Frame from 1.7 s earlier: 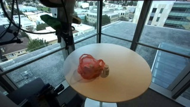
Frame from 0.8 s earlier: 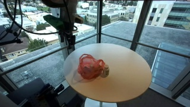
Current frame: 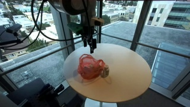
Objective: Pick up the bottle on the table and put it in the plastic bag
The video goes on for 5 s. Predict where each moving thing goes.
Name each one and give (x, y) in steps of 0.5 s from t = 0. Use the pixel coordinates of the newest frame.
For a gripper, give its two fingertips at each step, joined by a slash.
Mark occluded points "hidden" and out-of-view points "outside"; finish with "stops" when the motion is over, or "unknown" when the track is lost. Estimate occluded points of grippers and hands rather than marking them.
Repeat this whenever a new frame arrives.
gripper: (92, 53)/(86, 47) (98, 60)/(93, 53) (101, 60)/(96, 53) (107, 63)/(103, 56) (110, 64)/(107, 57) (110, 67)/(108, 60) (108, 69)/(106, 63) (107, 70)/(106, 64) (107, 70)/(107, 64) stops

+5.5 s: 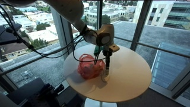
small white bottle: (106, 70) (107, 68) (108, 65) (104, 61) (101, 56) (97, 53) (92, 56) (87, 59) (86, 61) (87, 64) (87, 66)
gripper: (108, 69)/(108, 63) (108, 68)/(108, 65) (109, 65)/(109, 62) (110, 54)/(109, 51) (105, 49)/(105, 47) (99, 52)/(98, 49) (93, 54)/(92, 51) (88, 57)/(88, 54) (87, 58)/(86, 56) (89, 62)/(88, 59) (88, 65)/(88, 62)

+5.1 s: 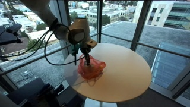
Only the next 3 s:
gripper: (88, 65)/(88, 62) (89, 67)/(87, 61) (89, 65)/(87, 59) (88, 62)/(85, 56) (87, 58)/(82, 53) (86, 53)/(80, 48) (85, 52)/(80, 48)

